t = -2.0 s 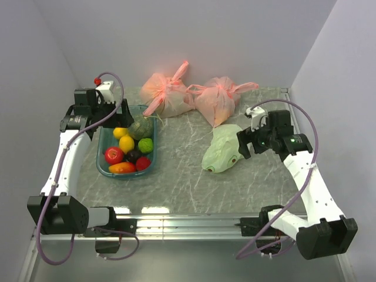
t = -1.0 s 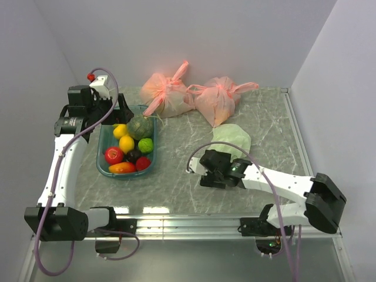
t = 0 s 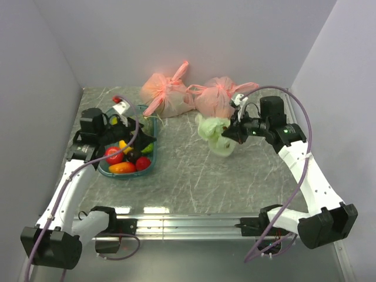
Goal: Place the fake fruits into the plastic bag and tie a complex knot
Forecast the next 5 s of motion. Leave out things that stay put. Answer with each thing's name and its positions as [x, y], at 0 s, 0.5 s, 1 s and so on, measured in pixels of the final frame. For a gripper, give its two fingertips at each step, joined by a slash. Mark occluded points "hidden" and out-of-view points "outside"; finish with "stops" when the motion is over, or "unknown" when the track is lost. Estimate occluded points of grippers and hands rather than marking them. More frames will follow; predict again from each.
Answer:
light green plastic bag: [216, 135] [205, 156] [201, 157] [197, 153] [200, 144] [199, 143] [197, 142] [198, 146] [199, 147] stops
robot's left gripper: [143, 125]/[155, 138] [179, 137]/[189, 154] [195, 145]/[195, 145] [187, 145]/[187, 145] [188, 136]/[188, 136] [191, 135]/[191, 135] [180, 134]/[180, 133] [155, 119]/[166, 128] [166, 137]/[178, 155] [172, 139]/[184, 158] [170, 141]/[183, 161]
robot's right gripper: [222, 134]/[222, 134] [213, 145]/[213, 145] [211, 146]/[211, 146] [215, 125]/[216, 123] [223, 127]/[235, 118] [211, 145]/[222, 141] [218, 140]/[218, 140] [220, 145]/[220, 145] [218, 143]/[218, 143] stops

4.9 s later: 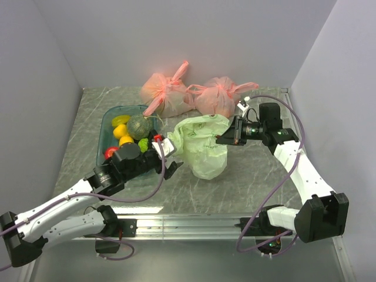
light green plastic bag: [201, 145] [203, 152] [203, 157] [202, 157] [208, 161] [211, 164] [205, 159] [202, 154] [209, 141] [215, 128] [207, 142]
robot's left gripper: [170, 141]/[183, 161] [169, 137]/[171, 139] [156, 137]/[156, 137] [172, 143]/[172, 143] [182, 140]/[182, 140] [187, 141]/[187, 141] [166, 130]/[171, 144] [180, 130]/[180, 151] [193, 170]/[193, 170] [196, 168]/[198, 178] [159, 123]/[171, 138]
robot's right gripper: [216, 141]/[216, 141] [218, 148]/[218, 148] [233, 150]/[233, 150] [234, 126]/[247, 115] [198, 141]/[204, 120] [188, 143]/[188, 132] [188, 131]/[188, 131] [185, 132]/[185, 132] [202, 109]/[202, 109] [208, 97]/[208, 97] [202, 118]/[202, 118]

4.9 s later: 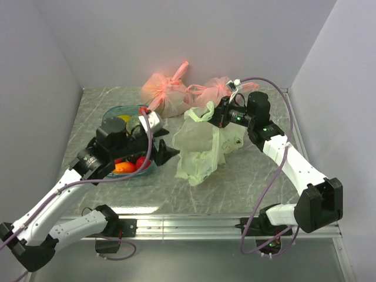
light green plastic bag: [207, 142] [206, 144] [206, 146] [205, 145] [197, 140] [197, 141] [201, 144] [201, 149] [200, 152] stops
green netted melon: [140, 127] [140, 127] [139, 127] [139, 127] [141, 110] [158, 107] [180, 137] [188, 157] [187, 160] stops
robot's left gripper: [169, 132]/[179, 150] [149, 108]/[157, 118] [147, 114]/[152, 122] [149, 118]/[149, 118] [146, 95]/[146, 95] [158, 89]/[158, 89] [199, 126]/[199, 126] [189, 158]/[189, 158] [190, 125]/[194, 144] [135, 119]/[150, 130] [133, 137]/[144, 150]
robot's right gripper: [202, 116]/[202, 116] [202, 120]/[202, 120] [204, 119]/[204, 119] [205, 119]/[205, 119] [201, 108]/[201, 108] [204, 118]/[204, 118] [209, 115]/[209, 115] [211, 119]/[211, 119] [207, 128]/[207, 128] [207, 134]/[207, 134] [207, 128]/[207, 128]

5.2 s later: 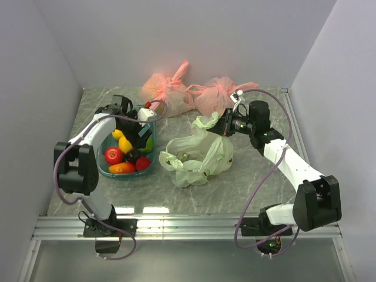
green netted melon: [188, 162] [188, 162] [188, 162] hidden hidden [177, 169] stops
bumpy green fruit: [146, 145] [146, 142] [173, 117] [187, 141] hidden [201, 155] [204, 156] [204, 156] [204, 156] [204, 156] [204, 153]
red apple: [114, 156] [114, 156] [114, 156] [114, 156] [114, 156] [114, 156] [114, 156] [115, 154] [143, 110] [194, 136] [203, 160]
dark purple plum: [133, 156] [133, 156] [133, 156] hidden hidden [133, 156] [133, 156] [133, 154] [138, 152] stops
robot's left gripper: [136, 133]/[145, 147] [142, 138]/[147, 147] [157, 104]/[163, 114] [199, 150]/[202, 168] [185, 162]/[190, 181] [162, 108]/[177, 126] [109, 141]/[126, 149] [109, 153]/[123, 161] [136, 104]/[148, 114] [195, 135]/[200, 148] [192, 134]/[200, 151]

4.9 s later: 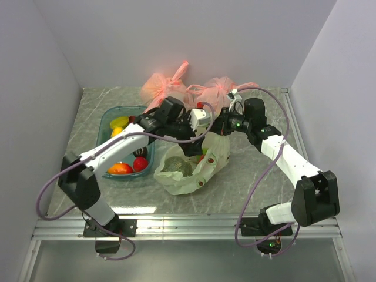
orange-red mango: [120, 169] [120, 169] [120, 169] [121, 164] [143, 133] [173, 121] [195, 140] [196, 153] [194, 155] stops
robot's left gripper: [195, 136]/[202, 153] [124, 118]/[139, 127] [113, 158]/[125, 168] [113, 164]/[123, 173] [118, 130]/[126, 136] [180, 122]/[183, 134] [201, 144]/[205, 155] [199, 132]/[206, 149] [165, 113]/[176, 128] [164, 129]/[172, 146] [194, 115]/[201, 136]

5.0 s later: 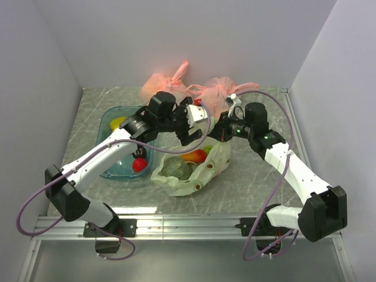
light green plastic bag: [193, 164] [192, 163] [191, 162] [190, 166] [189, 170] [189, 169] [192, 167] [192, 167] [196, 160] [201, 153] [203, 161]
green netted melon: [176, 169] [175, 169] [175, 170] [175, 170] [174, 171] [173, 170] [173, 170] [173, 170] [179, 167] [186, 164] [188, 166]
red apple: hidden hidden [209, 164] [209, 167] hidden hidden [210, 182] [210, 182] [215, 175] [219, 168] hidden
orange-red mango: [193, 156] [192, 156] [191, 156] [193, 159] [193, 163] [192, 164] [192, 164] [192, 164] hidden hidden hidden
robot's left gripper: [195, 115]/[201, 136] [206, 122]/[208, 131] [196, 122]/[196, 122] [194, 135]/[194, 135] [200, 133]/[200, 133] [169, 108]/[170, 123] [136, 150]/[141, 166] [141, 168]/[143, 182] [151, 102]/[151, 102] [159, 130]/[159, 130] [153, 164]/[153, 164]
robot's right gripper: [206, 133]/[206, 133] [206, 132]/[206, 132] [210, 140]/[219, 129] [199, 147]/[199, 124] [184, 150]/[182, 131] [190, 138]/[190, 138] [195, 136]/[195, 136] [196, 136]/[196, 136] [222, 104]/[222, 104] [222, 124]/[222, 124] [221, 139]/[221, 139]

